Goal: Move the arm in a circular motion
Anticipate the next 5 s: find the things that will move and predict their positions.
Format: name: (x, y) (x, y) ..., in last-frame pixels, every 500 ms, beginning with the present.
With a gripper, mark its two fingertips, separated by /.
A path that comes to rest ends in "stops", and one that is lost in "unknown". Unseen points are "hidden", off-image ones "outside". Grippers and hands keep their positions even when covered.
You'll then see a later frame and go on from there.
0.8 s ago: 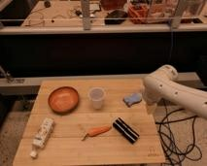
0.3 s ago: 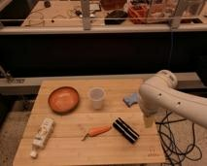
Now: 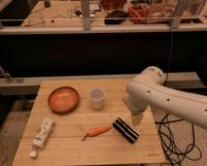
white robot gripper: (136, 125)/(125, 100) (111, 113)/(98, 91) (95, 102)/(81, 82) (103, 99)/(90, 80) (117, 99)/(107, 80) (129, 105)/(120, 84) (141, 115)/(131, 92) (145, 122)/(135, 97) (122, 117)/(111, 93) (108, 100)/(94, 80) (115, 91)/(101, 73)

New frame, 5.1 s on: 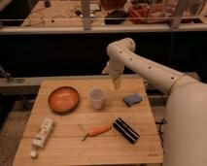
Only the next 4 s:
white robot gripper: (117, 89)/(103, 73) (134, 98)/(122, 79) (146, 107)/(135, 86) (136, 116)/(123, 94) (112, 112)/(95, 92) (96, 101)/(77, 82) (108, 100)/(90, 81) (125, 103)/(110, 83) (142, 105)/(130, 85)

